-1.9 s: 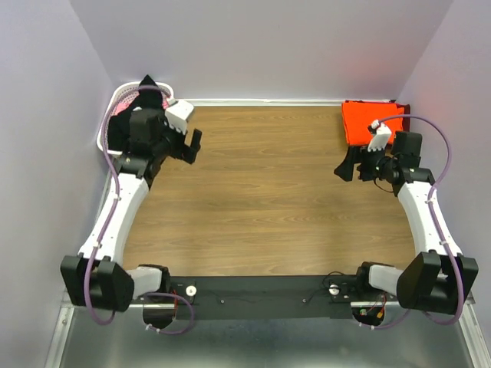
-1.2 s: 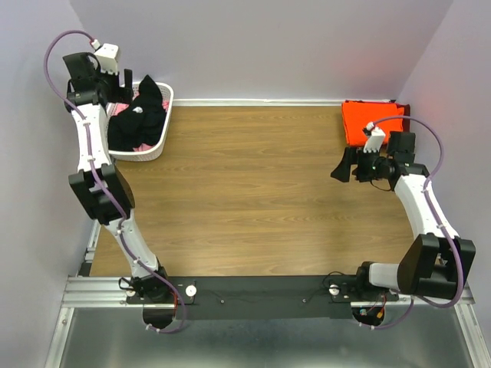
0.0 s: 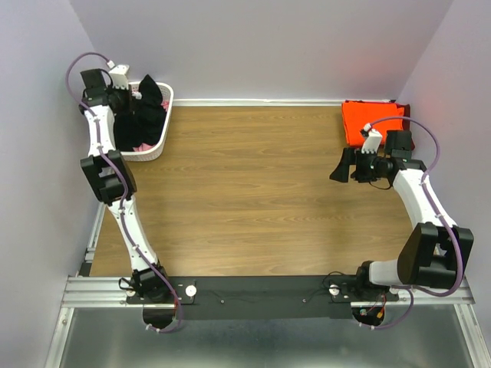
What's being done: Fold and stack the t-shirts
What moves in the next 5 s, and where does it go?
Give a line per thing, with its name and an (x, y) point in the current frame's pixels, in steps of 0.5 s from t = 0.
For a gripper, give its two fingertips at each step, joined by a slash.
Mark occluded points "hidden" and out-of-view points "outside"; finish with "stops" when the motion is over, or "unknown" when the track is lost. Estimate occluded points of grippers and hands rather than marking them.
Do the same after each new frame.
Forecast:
black t-shirt: (140, 118) (165, 106) (212, 111) (245, 182) (245, 182) (245, 182) (247, 182) (251, 183) (247, 186) (243, 188) (242, 189)
robot's left gripper: (136, 106)/(136, 106) outside (180, 1)/(180, 1) (154, 111)/(172, 119) (182, 183)/(192, 197) (196, 185)/(204, 202) (196, 195)/(196, 195) (158, 204)/(158, 204) (176, 153)/(178, 180) (248, 122)/(257, 143) (254, 127)/(265, 145)
robot's right gripper: (331, 176)/(349, 176) (332, 175)/(351, 174) (333, 173)/(352, 172) (325, 178)/(343, 176) (292, 219)/(304, 210) (291, 224)/(298, 217) (304, 216)/(304, 216) (335, 204)/(335, 204) (330, 204)/(339, 199) (336, 209)/(345, 206) (337, 214)/(346, 211)

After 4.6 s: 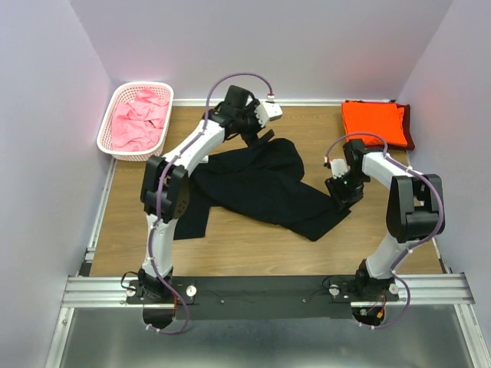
black t-shirt: (242, 189) (242, 189) (242, 189) (242, 189) (242, 189) (249, 190) (250, 199) (250, 202) stops
robot's left gripper: (254, 124)/(264, 144) (254, 126)/(266, 144) (255, 125)/(266, 144) (256, 121)/(268, 139) (257, 127)/(268, 143) (251, 136)/(251, 136) (197, 190)/(197, 191) (201, 155)/(206, 165) (214, 142)/(223, 148) (228, 161)/(228, 161) (242, 189)/(242, 205)
robot's right gripper: (336, 212)/(345, 209) (337, 213)/(346, 210) (343, 212)/(352, 209) (346, 215)/(352, 213) (348, 214)/(348, 214) (358, 211)/(358, 211) (363, 215)/(363, 215) (359, 222)/(359, 222) (356, 219)/(356, 219) stops

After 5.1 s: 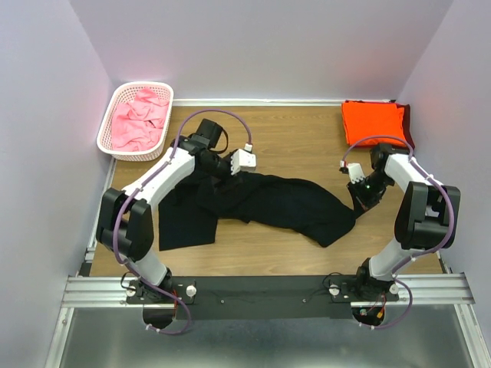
black t-shirt: (250, 204) (250, 204) (250, 204) (250, 204) (250, 204) (250, 204) (250, 203) (255, 173) (261, 134) (268, 155) (278, 181)
robot's left gripper: (237, 179)/(237, 195) (245, 194)/(241, 211) (249, 211)/(246, 221) (247, 214)/(245, 219) (247, 213)/(245, 218) (246, 214)/(245, 218) (239, 209)/(239, 209) (207, 121)/(207, 121) (159, 47)/(159, 47) (47, 72)/(47, 72) (32, 115)/(32, 115)
robot's right gripper: (355, 217)/(355, 217) (355, 217)/(355, 217) (355, 216)/(355, 216) (349, 221)/(354, 220) (351, 219)/(357, 218) (354, 219)/(358, 218) (357, 216)/(357, 216) (371, 152)/(371, 152) (403, 76)/(403, 76) outside outside

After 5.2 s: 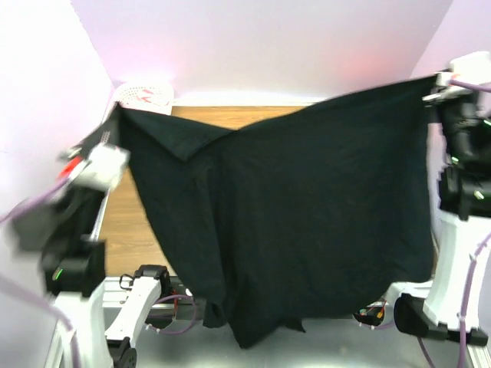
black t-shirt: (290, 204) (273, 230) (265, 224) (265, 210) (265, 211) (267, 215) (268, 224) stops
robot's left gripper: (118, 104)/(118, 104) (179, 142)/(179, 142) (187, 121)/(187, 121) (193, 112)/(193, 112) (189, 127)/(189, 127) (206, 158)/(206, 158) (218, 199)/(218, 199) (221, 203)/(221, 203) (227, 203)/(227, 203) (226, 208)/(226, 208) (220, 202)/(223, 216)
robot's right gripper: (437, 75)/(437, 75) (347, 148)/(347, 148) (340, 138)/(340, 138) (340, 135)/(340, 135) (341, 134)/(341, 134) (347, 134)/(347, 134) (349, 151)/(349, 151) (349, 151)/(349, 151) (353, 148)/(353, 148) (352, 157)/(352, 157) (350, 168)/(357, 158)

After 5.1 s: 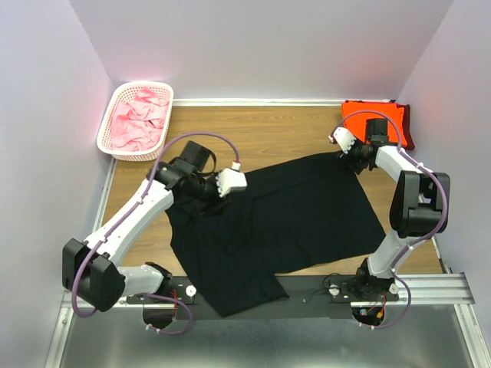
black t-shirt: (268, 226) (264, 220) (259, 213) (257, 209) stops
robot's left gripper: (219, 200)/(222, 214) (198, 193)/(203, 201) (187, 181)/(192, 186) (182, 161)/(190, 168) (185, 180)/(194, 186) (177, 184)/(187, 188) (203, 196)/(209, 203) (211, 212)/(216, 222) (215, 218)/(215, 218) (214, 212)/(214, 212) (206, 198)/(206, 198)
robot's right gripper: (350, 167)/(357, 158) (347, 165)/(352, 159) (338, 175)/(342, 170) (339, 169)/(344, 163) (345, 168)/(351, 162) (349, 169)/(353, 162) (350, 171)/(354, 165) (350, 172)/(354, 167) (350, 172)/(354, 167) (352, 165)/(353, 164) (353, 164)/(353, 164)

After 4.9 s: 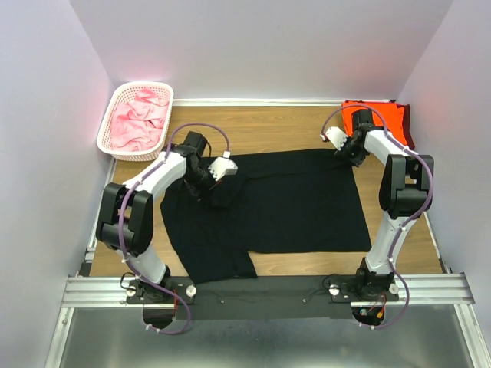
black t-shirt: (257, 209) (257, 209) (257, 210) (257, 211) (257, 212) (257, 212) (257, 212) (257, 212) (256, 205) (255, 199) (255, 199)
robot's left gripper: (208, 201)/(208, 201) (202, 189)/(202, 189) (193, 178)/(193, 178) (188, 174)/(188, 174) (185, 186)/(185, 186) (183, 195)/(187, 205) (175, 158)/(183, 167) (178, 159)/(184, 163) (174, 155)/(176, 157) (176, 155)/(184, 162) (215, 190)/(220, 202)
robot's right gripper: (353, 164)/(353, 164) (353, 163)/(353, 163) (356, 159)/(356, 159) (357, 164)/(357, 164) (357, 174)/(357, 174) (354, 184)/(359, 176) (346, 154)/(350, 150) (340, 164)/(343, 162) (341, 157)/(344, 154) (318, 148)/(323, 143) (314, 159)/(319, 156)

